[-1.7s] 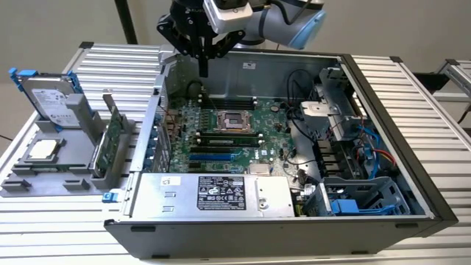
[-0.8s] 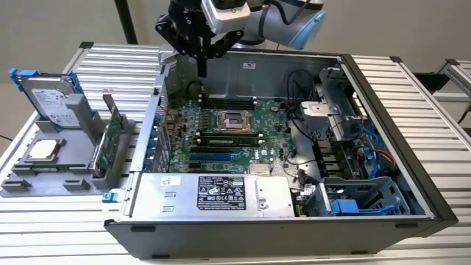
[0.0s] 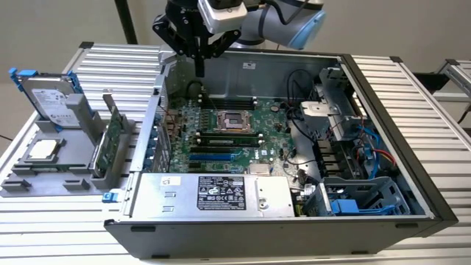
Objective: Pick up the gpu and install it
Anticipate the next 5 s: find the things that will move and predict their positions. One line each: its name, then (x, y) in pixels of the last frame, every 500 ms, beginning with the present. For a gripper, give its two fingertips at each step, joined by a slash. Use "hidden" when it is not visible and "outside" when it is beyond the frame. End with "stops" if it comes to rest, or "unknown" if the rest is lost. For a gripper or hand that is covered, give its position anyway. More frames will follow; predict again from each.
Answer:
gripper: (203, 75)/(203, 75) (201, 75)/(201, 75) (200, 75)/(200, 75) (198, 75)/(198, 75) (196, 75)/(196, 75) (194, 75)/(194, 75) (193, 75)/(193, 75) (191, 75)/(191, 75) (189, 74)/(189, 74) (187, 74)/(187, 74) (185, 74)/(185, 74)

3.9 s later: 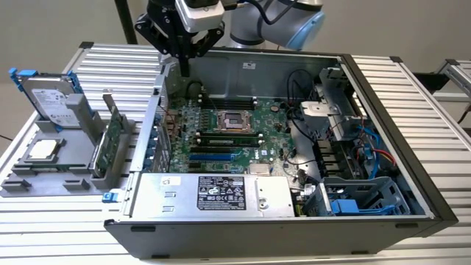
gripper: (189, 75)/(189, 75) (187, 74)/(187, 74) (185, 74)/(185, 74) (183, 74)/(183, 74) (181, 74)/(181, 74) (180, 74)/(180, 74) (178, 74)/(178, 74) (177, 74)/(177, 74) (175, 74)/(175, 74) stops

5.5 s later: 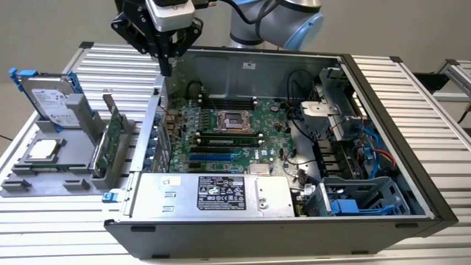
gripper: (171, 74)/(171, 74) (169, 74)/(169, 74) (168, 74)/(168, 74) (166, 74)/(166, 74) (165, 74)/(165, 74) (163, 74)/(163, 74) (161, 74)/(161, 74) (158, 74)/(158, 74) (156, 74)/(156, 74) (154, 75)/(154, 75) (152, 75)/(152, 75)

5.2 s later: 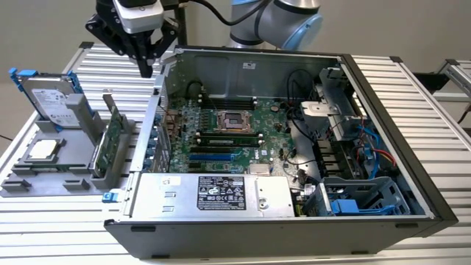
gripper: (152, 76)/(152, 76) (150, 76)/(150, 76) (148, 77)/(148, 77) (146, 78)/(146, 78) (144, 78)/(144, 78) (142, 79)/(142, 79) (140, 80)/(140, 80) (137, 81)/(137, 81) (135, 81)/(135, 81) (131, 82)/(131, 82) (127, 83)/(127, 83)

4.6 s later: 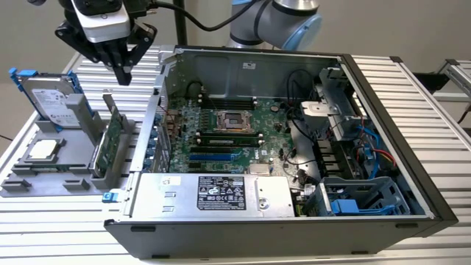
gripper: (131, 83)/(131, 83) (126, 84)/(126, 84) (122, 84)/(122, 84) (118, 85)/(118, 85) (114, 86)/(114, 86) (110, 87)/(110, 87) (106, 88)/(106, 88) (102, 88)/(102, 88) (99, 88)/(99, 88) (96, 88)/(96, 88) (93, 88)/(93, 88)

